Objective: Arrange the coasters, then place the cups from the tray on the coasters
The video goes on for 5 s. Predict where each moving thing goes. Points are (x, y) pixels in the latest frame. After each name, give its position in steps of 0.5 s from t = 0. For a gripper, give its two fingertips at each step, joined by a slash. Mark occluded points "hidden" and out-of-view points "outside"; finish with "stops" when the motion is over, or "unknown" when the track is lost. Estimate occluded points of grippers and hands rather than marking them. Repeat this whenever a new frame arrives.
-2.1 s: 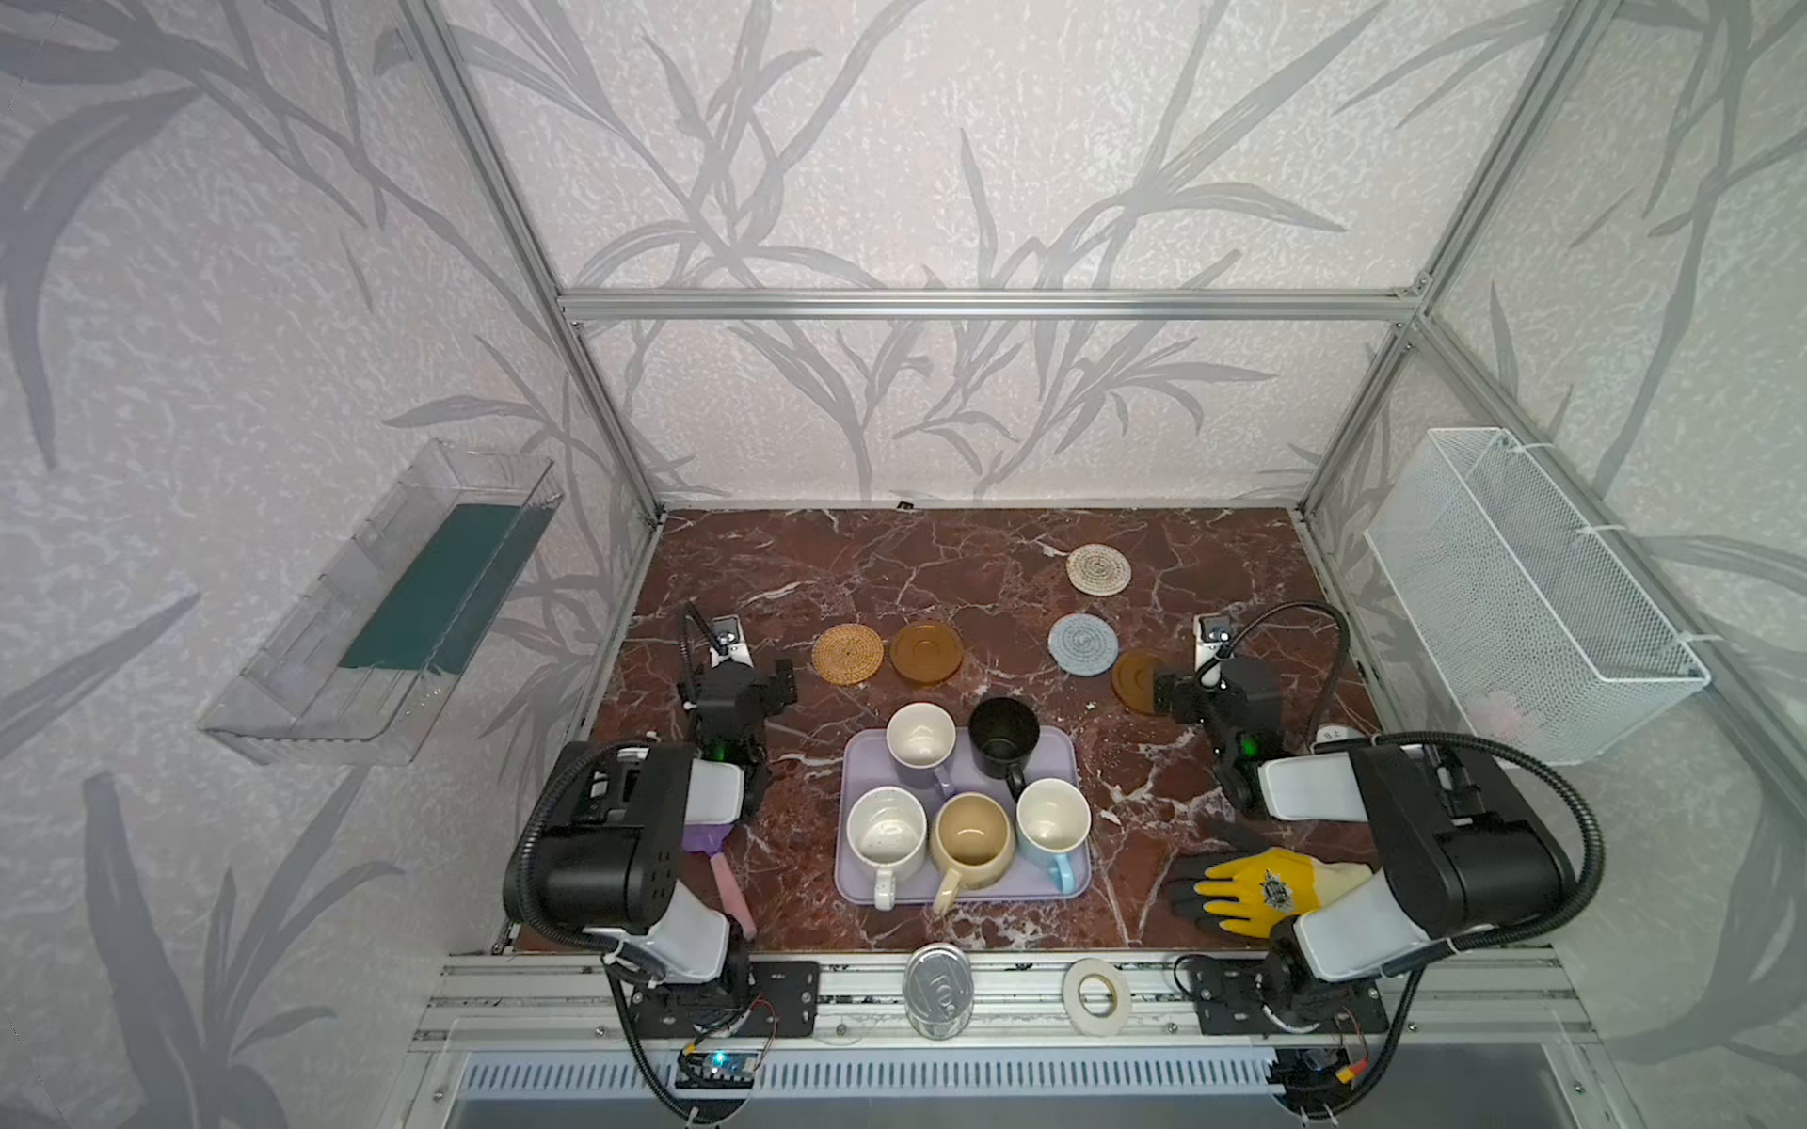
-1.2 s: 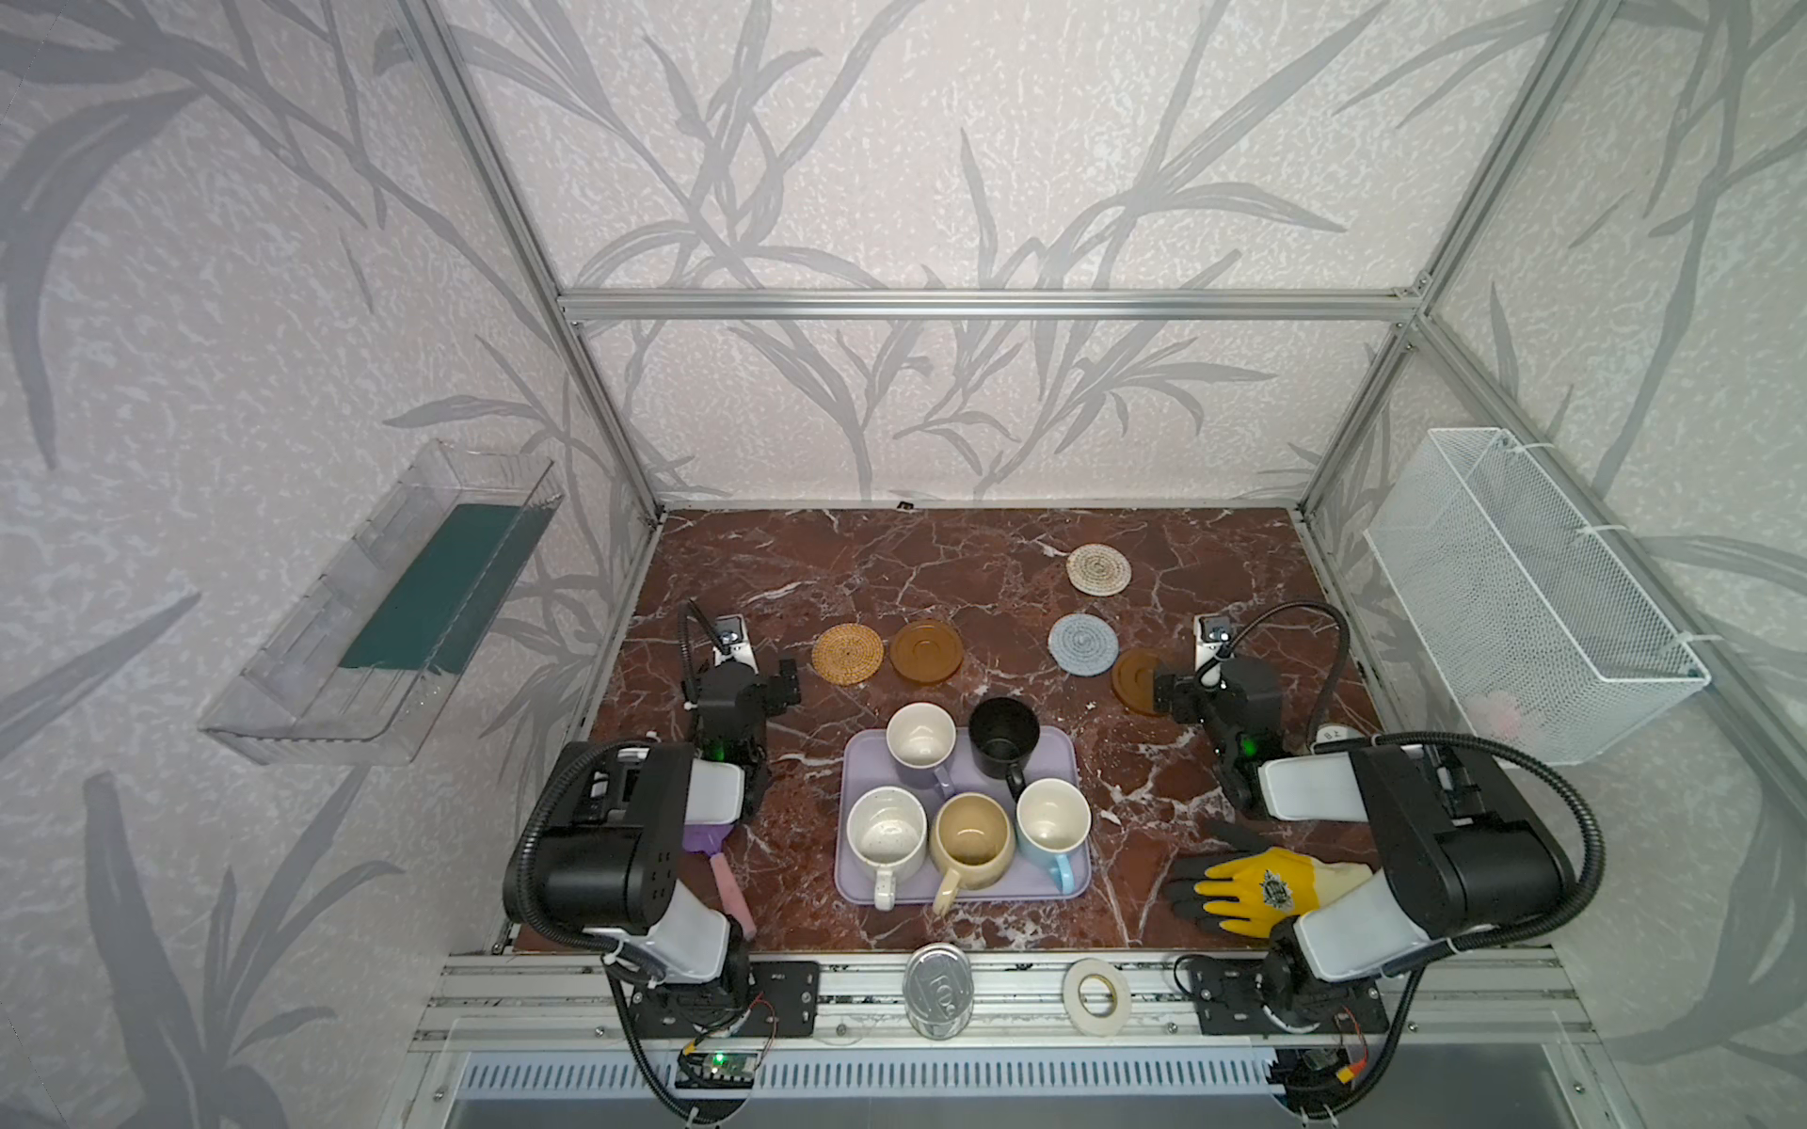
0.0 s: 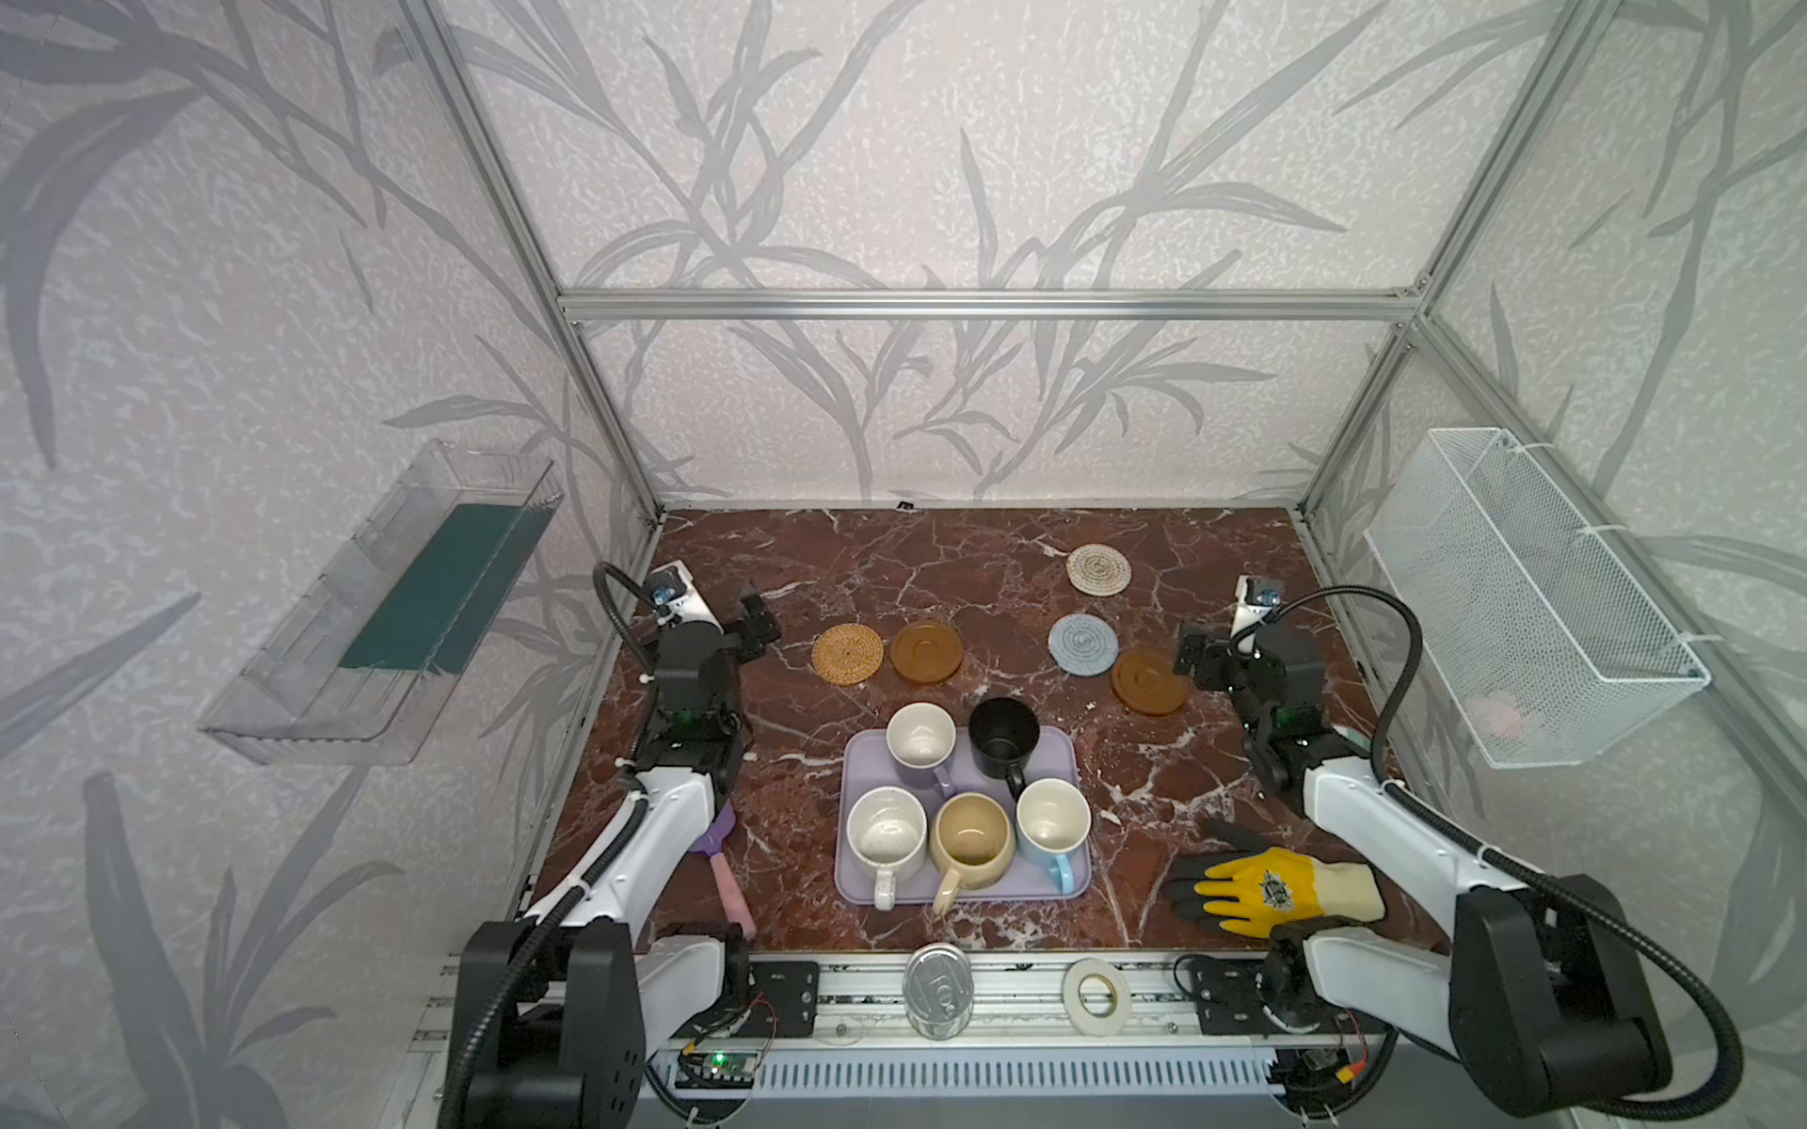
woven tan coaster: (847, 652) (847, 652) (847, 652) (847, 652) (846, 653) (844, 655) (841, 658) (818, 671) stops
robot's left gripper: (676, 611)/(747, 583) (746, 605)/(801, 571) (765, 636)/(828, 607) (784, 653)/(840, 631) (801, 652)/(847, 640) (804, 657)/(844, 650) (793, 661)/(833, 657) (769, 674)/(810, 670) (760, 679)/(804, 673) (749, 615)/(817, 593) (852, 604)/(899, 580)
robot's right gripper: (1184, 622)/(1258, 628) (1139, 610)/(1204, 617) (1031, 631)/(1092, 620) (997, 641)/(1055, 625) (986, 647)/(1042, 634) (983, 645)/(1039, 632) (982, 646)/(1037, 633) (980, 650)/(1035, 636) (979, 650)/(1035, 635) (988, 635)/(1047, 617) (981, 615)/(1040, 597)

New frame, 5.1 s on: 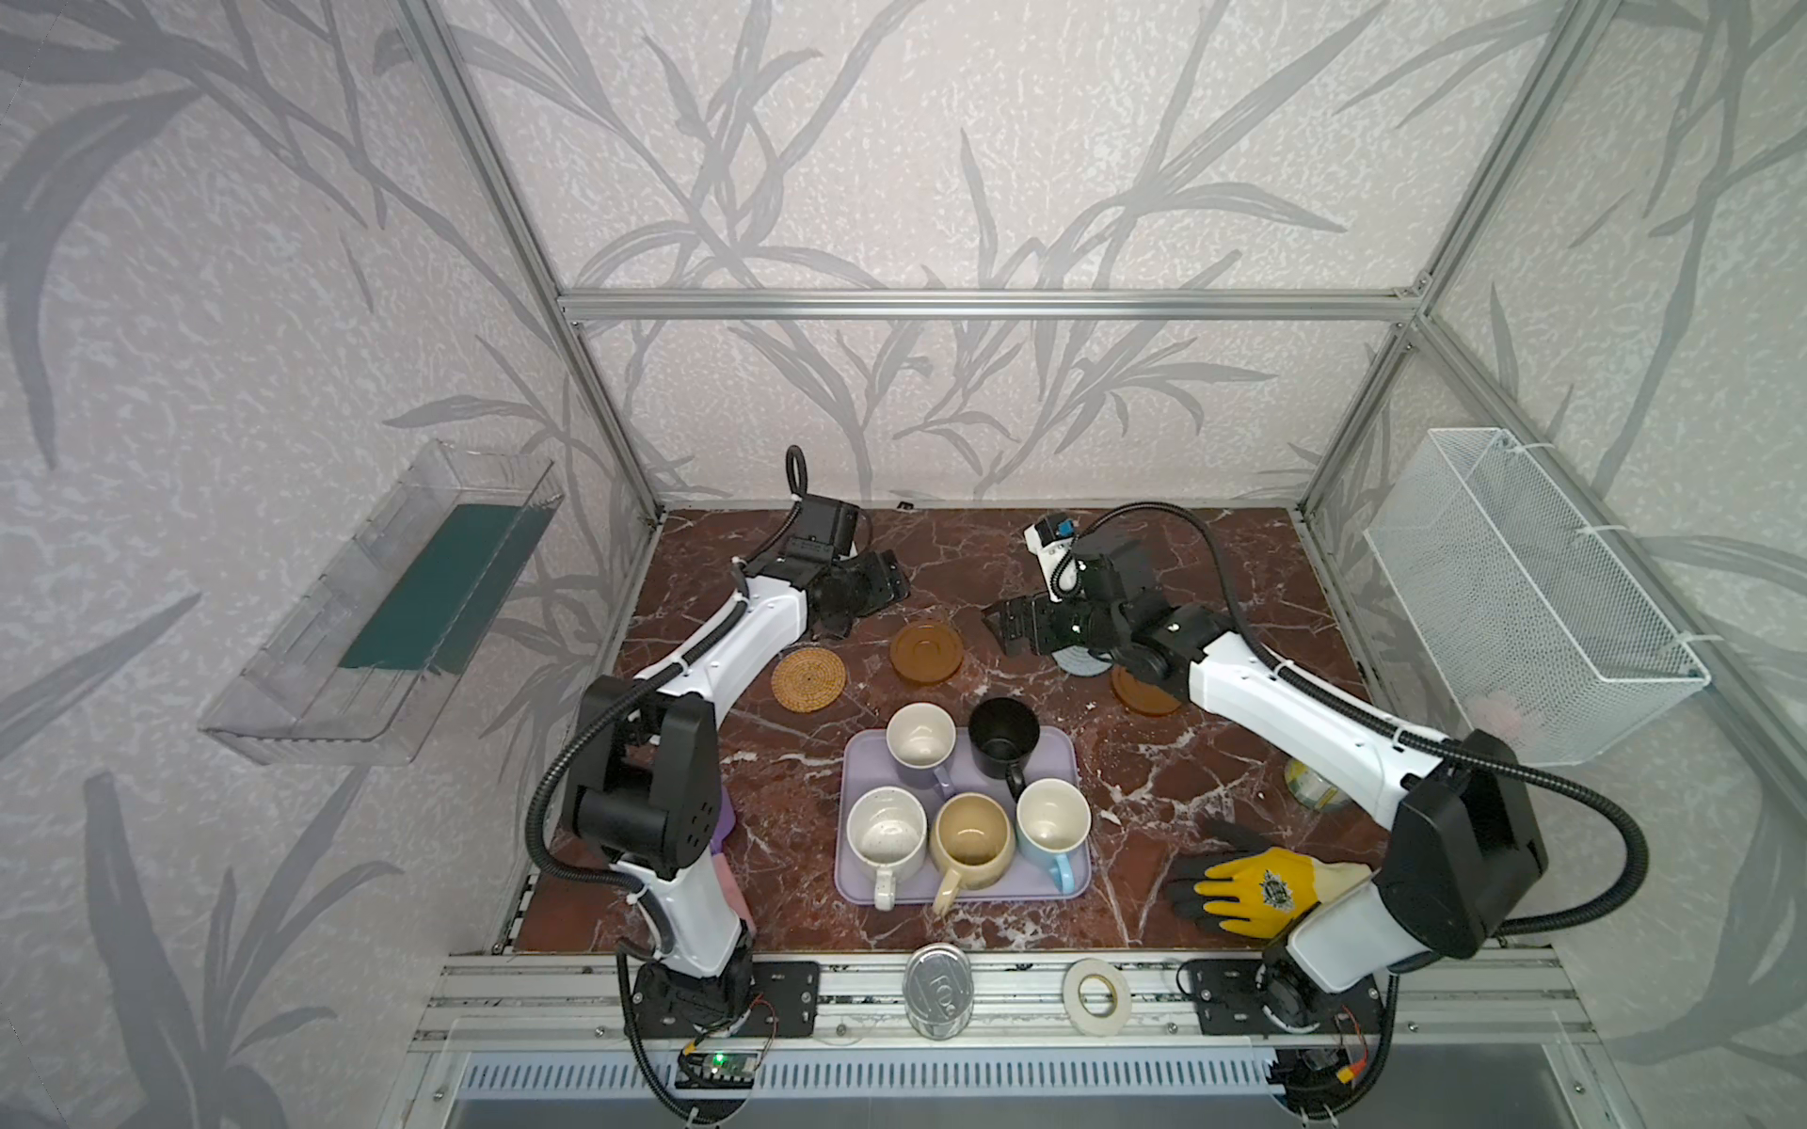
robot's left gripper: (859, 605)/(905, 582) (884, 631)/(923, 615) (880, 635)/(914, 629) (881, 648)/(911, 644) (887, 650)/(908, 648) (884, 654)/(901, 653) (879, 661)/(895, 659) (869, 668)/(884, 667) (862, 680)/(877, 679) (852, 680)/(880, 678) (838, 627)/(897, 618)

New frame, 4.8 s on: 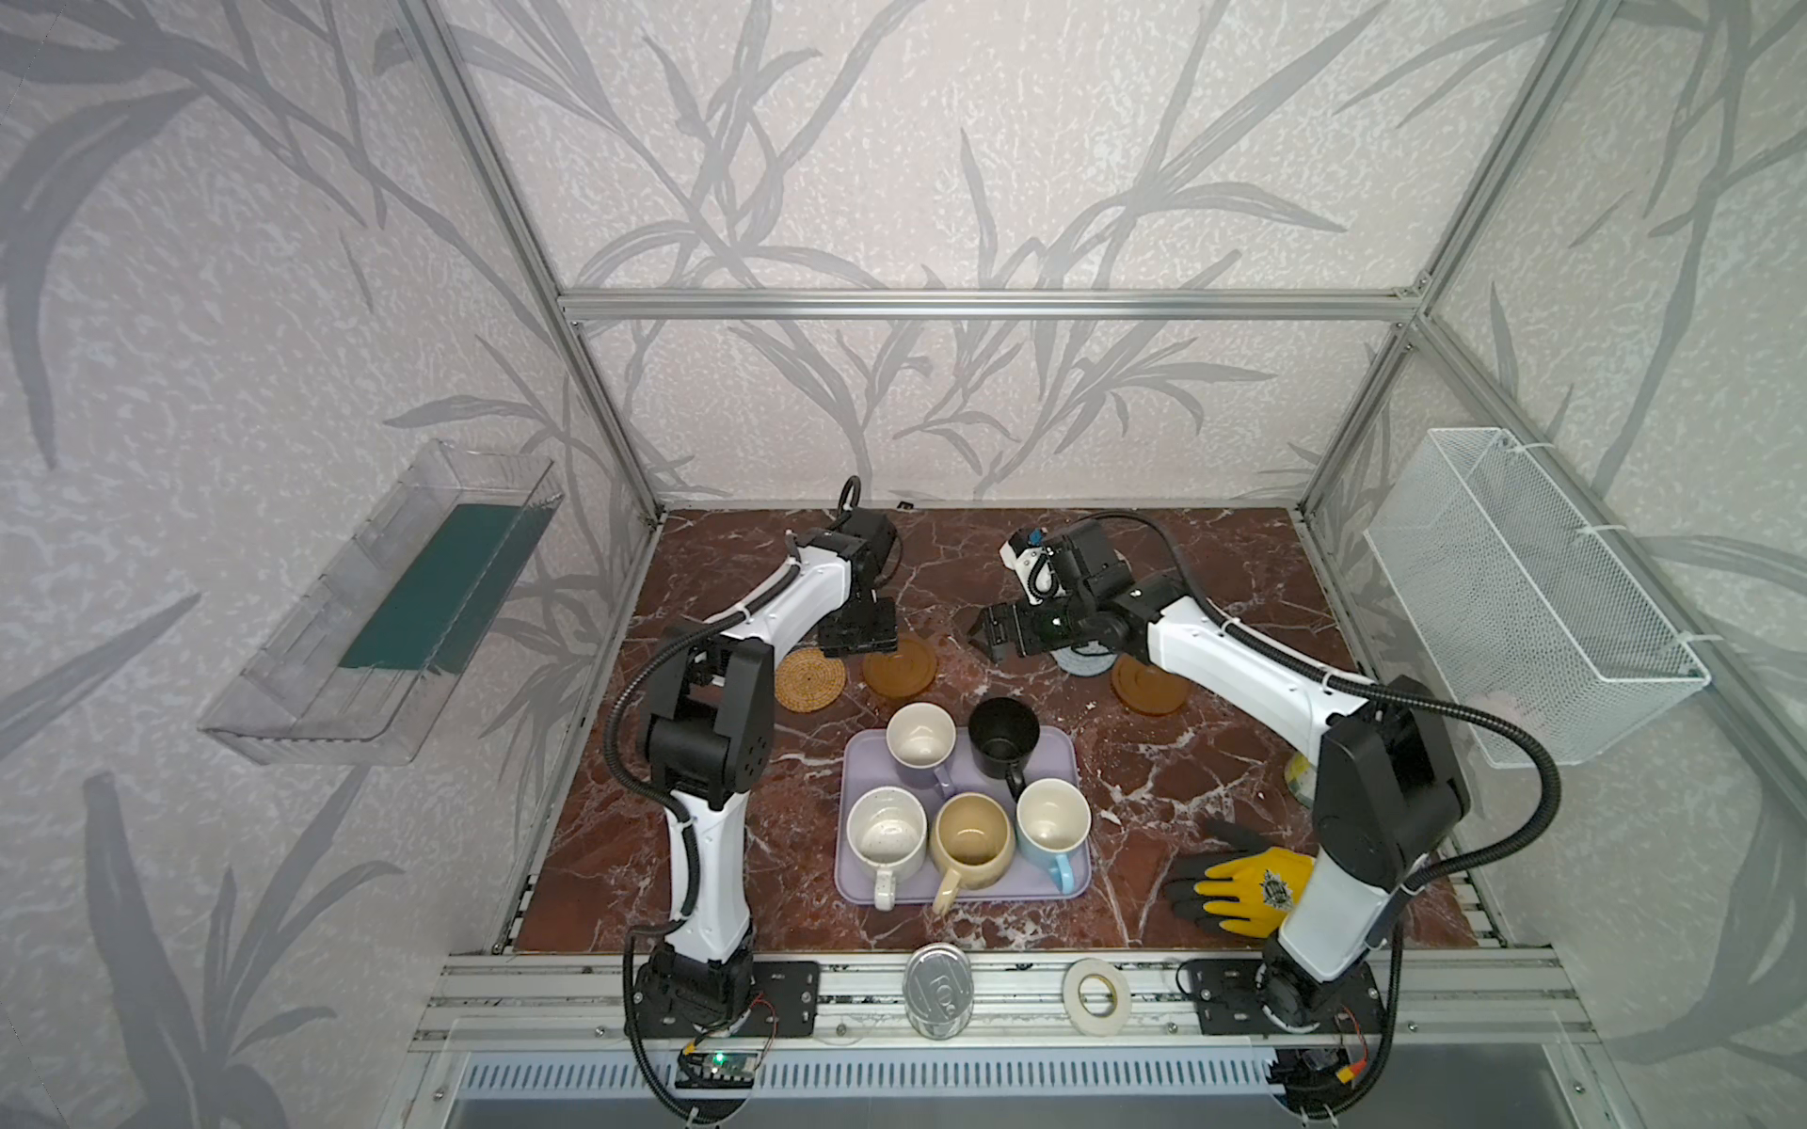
blue-grey coaster: (1081, 644) (1081, 644) (1081, 644) (1081, 644) (1079, 644) (1045, 658) (1011, 666) stops
robot's left gripper: (849, 654)/(886, 650) (858, 603)/(919, 585) (910, 614)/(964, 582) (918, 623)/(972, 591) (906, 632)/(968, 610) (907, 630)/(970, 609) (903, 630)/(965, 608) (902, 633)/(964, 610) (906, 626)/(966, 600) (910, 611)/(968, 583) (905, 609)/(961, 579)
robot's right gripper: (970, 637)/(1026, 626) (1014, 616)/(1073, 612) (1036, 638)/(1091, 633) (1042, 641)/(1083, 634) (1035, 659)/(1075, 650) (1003, 673)/(1035, 662) (971, 682)/(998, 672) (958, 682)/(985, 674) (955, 681)/(987, 671) (950, 671)/(983, 662) (960, 663)/(992, 656)

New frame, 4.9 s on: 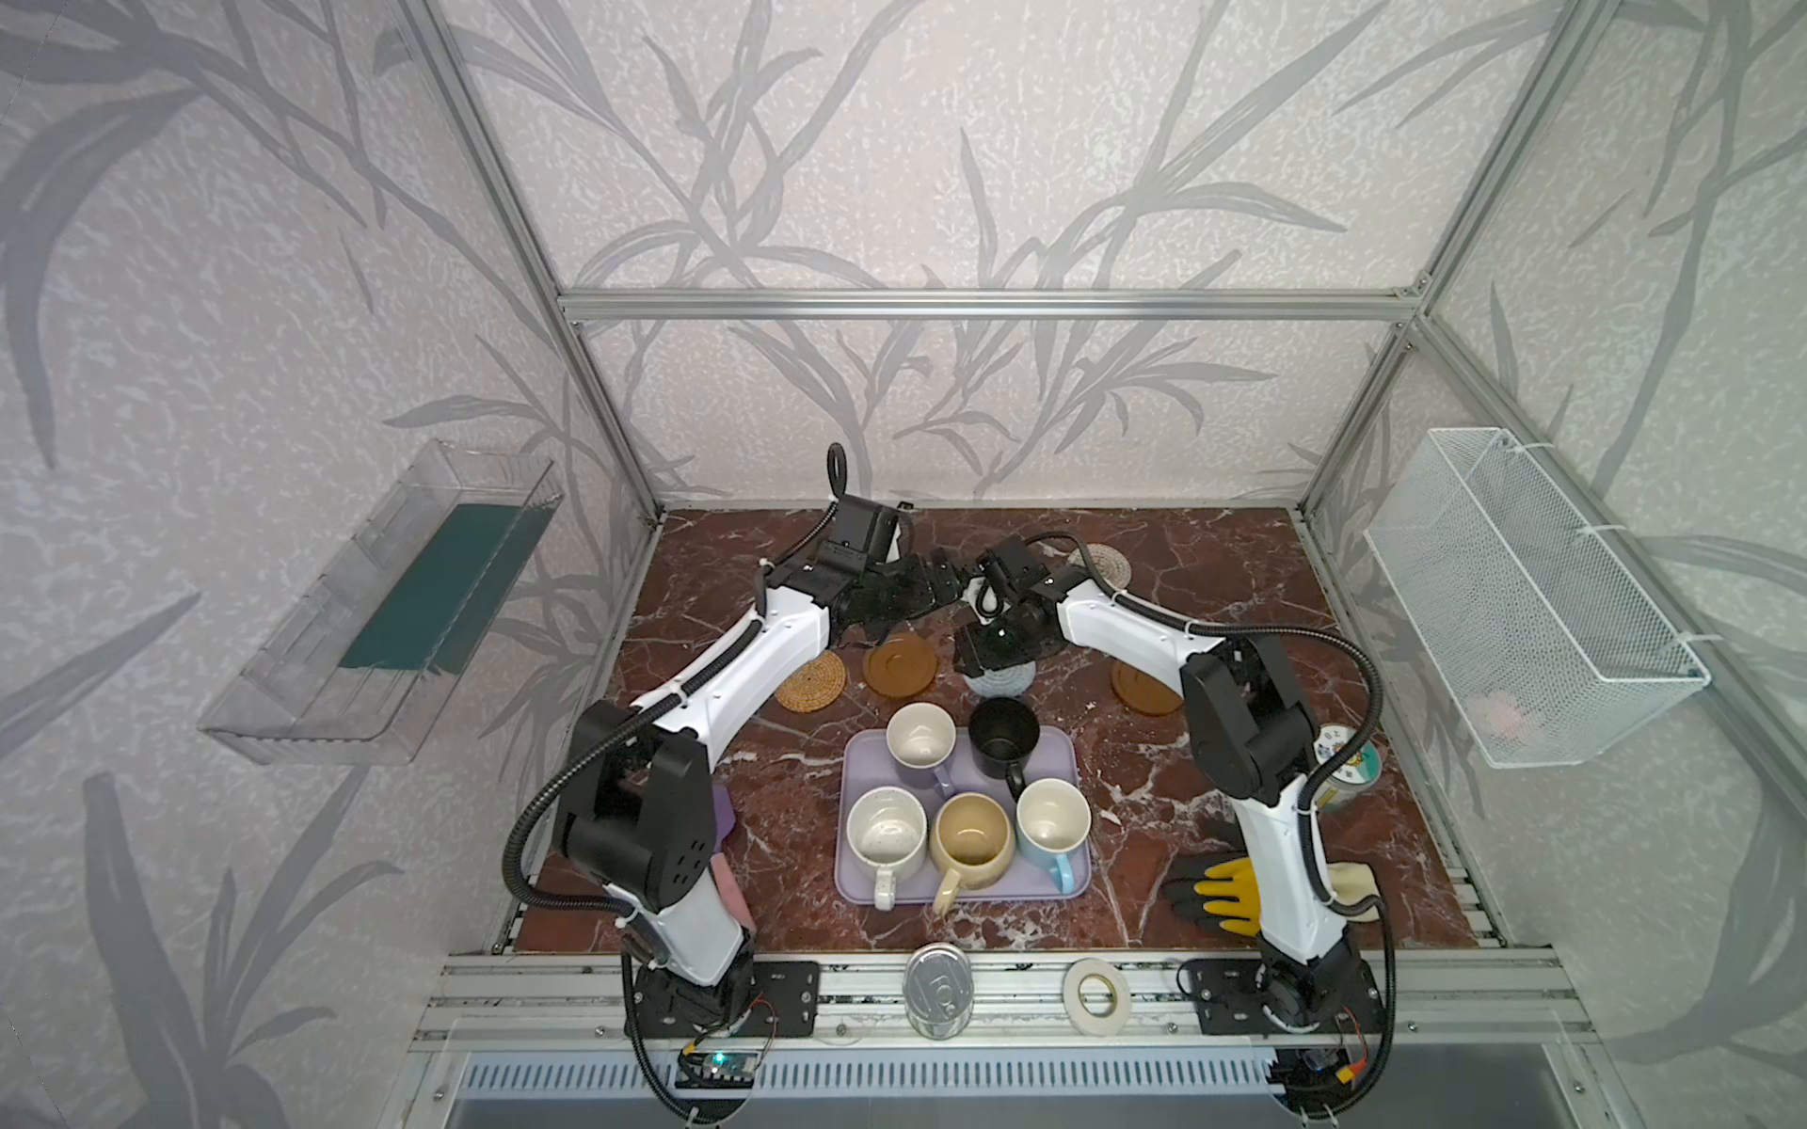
cream woven coaster: (1098, 570) (1098, 570) (1098, 570) hidden (1098, 570) (1098, 570) (1098, 570) (1098, 571) (1096, 578) (1088, 603) (1081, 637)
robot's left gripper: (906, 611)/(963, 582) (903, 617)/(958, 586) (901, 617)/(956, 585) (908, 601)/(962, 569) (922, 583)/(977, 553) (933, 590)/(988, 561) (940, 595)/(994, 567) stops
robot's right gripper: (954, 666)/(987, 658) (960, 674)/(992, 668) (953, 669)/(985, 664) (959, 629)/(1015, 621) (1029, 561)/(1086, 563) (1047, 542)/(1100, 547) (1066, 560)/(1115, 565) (1071, 572)/(1118, 573) (1074, 586)/(1113, 583) (1066, 618)/(1103, 614) (1062, 653)/(1100, 649)

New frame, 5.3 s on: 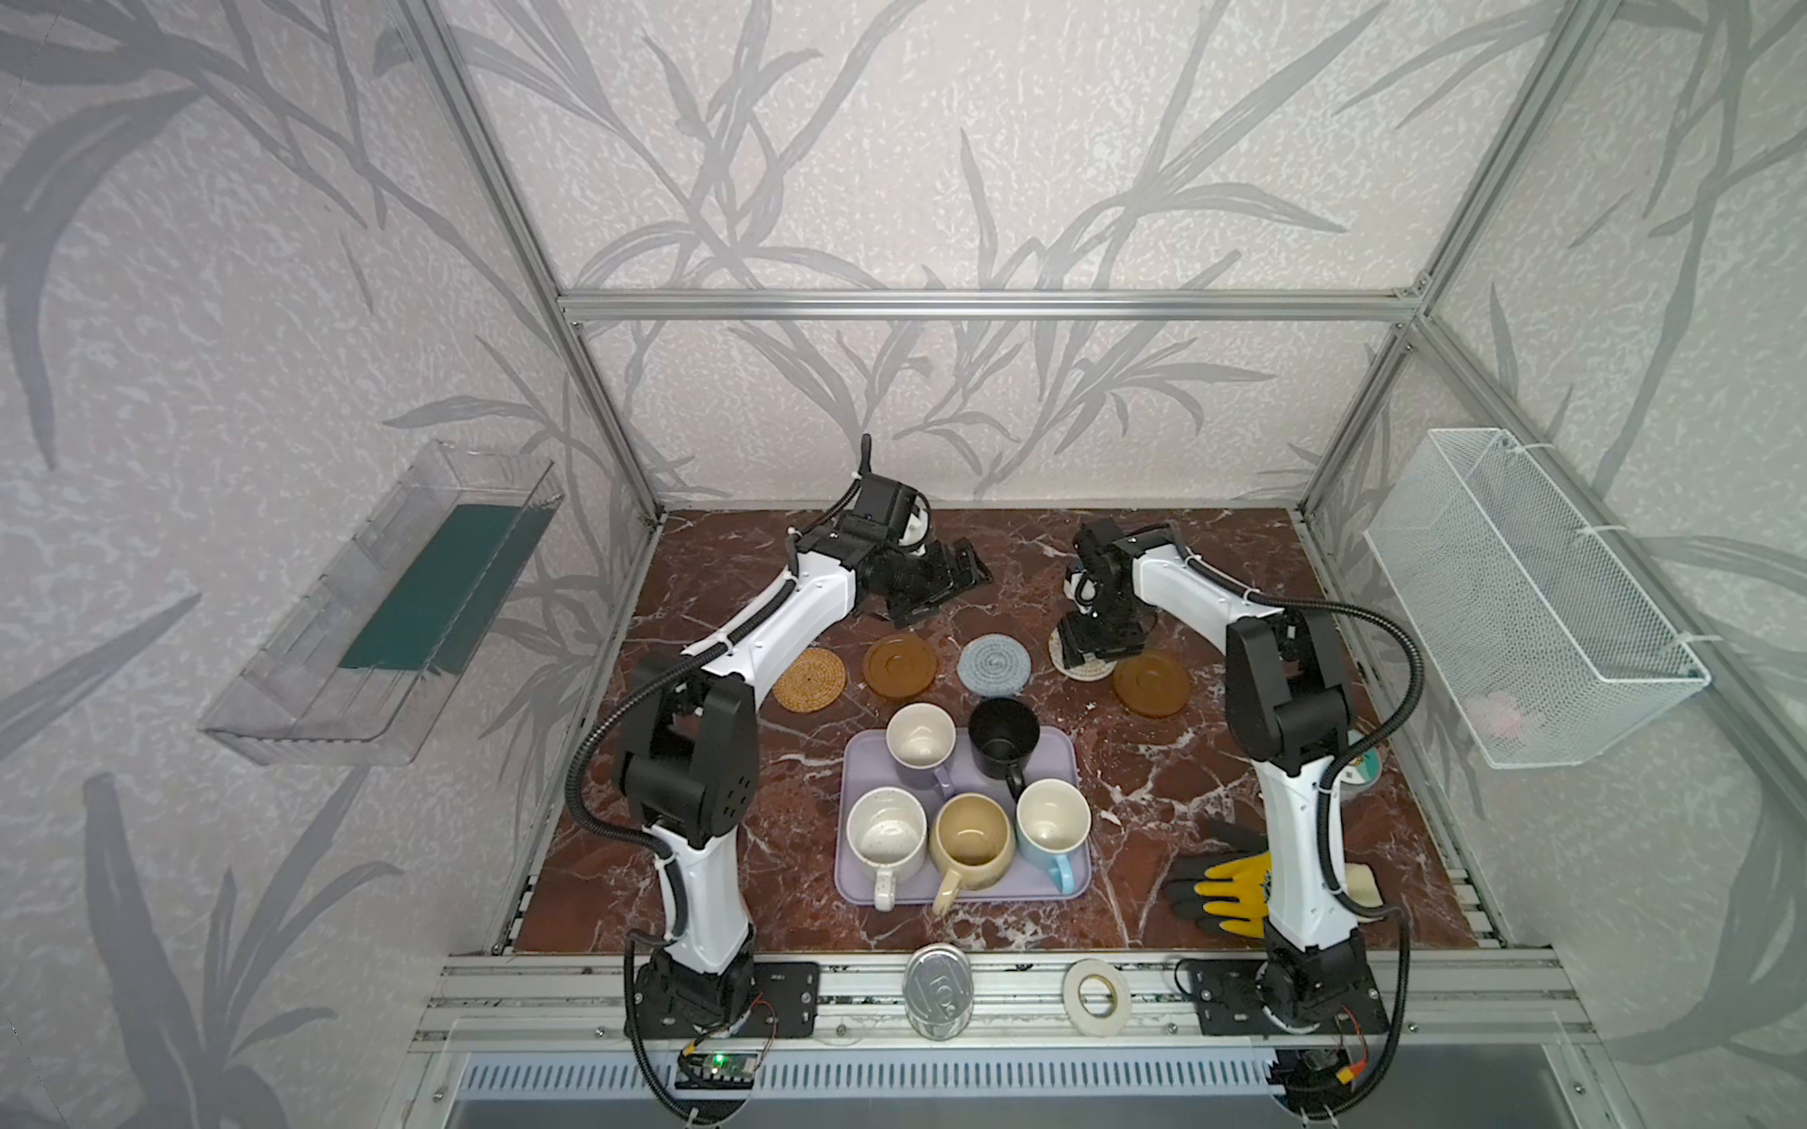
robot's left gripper: (941, 607)/(993, 578) (941, 607)/(993, 577) (942, 604)/(993, 574) (939, 592)/(992, 560) (939, 623)/(995, 592) (971, 644)/(1030, 615) (1020, 655)/(1084, 638) stops
robot's right gripper: (1063, 666)/(1101, 661) (1058, 684)/(1097, 679) (1054, 677)/(1097, 672) (1060, 664)/(1123, 659) (1121, 685)/(1189, 688) (1143, 692)/(1204, 696) (1147, 681)/(1193, 682) (1154, 680)/(1191, 681) (1161, 679)/(1191, 679) (1170, 665)/(1200, 663) (1170, 665)/(1201, 663)

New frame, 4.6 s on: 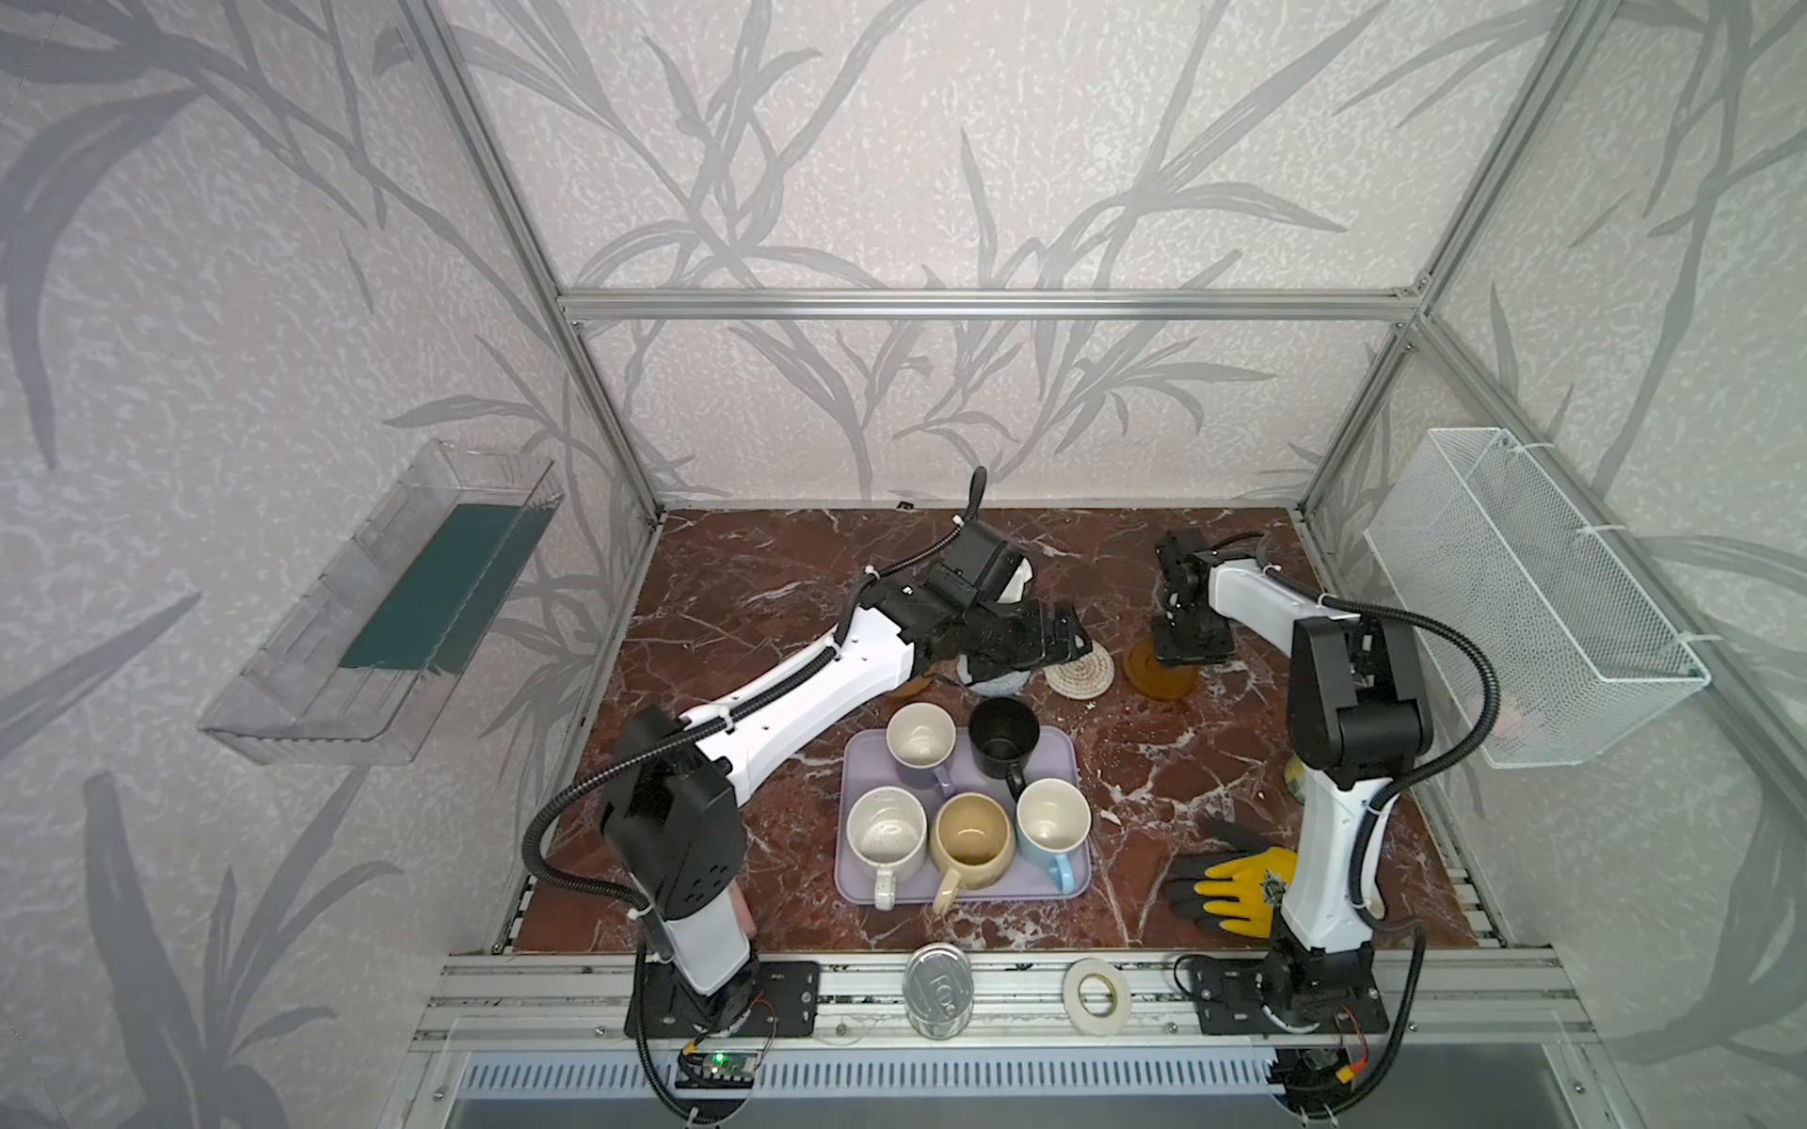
robot's left gripper: (1027, 663)/(1092, 647) (1027, 663)/(1091, 647) (1012, 655)/(1079, 639) (926, 638)/(994, 620) (884, 674)/(947, 645) (899, 730)/(952, 714) (902, 756)/(947, 739) (907, 769)/(949, 753) (914, 783)/(956, 769) (907, 783)/(946, 778) (909, 786)/(941, 784)
robot's right gripper: (1170, 664)/(1201, 662) (1170, 665)/(1203, 662) (1163, 647)/(1212, 645) (1130, 606)/(1199, 606) (1080, 619)/(1138, 616) (1020, 688)/(1077, 671) (1020, 698)/(1078, 685) (1031, 706)/(1091, 694) (1037, 708)/(1098, 696) stops

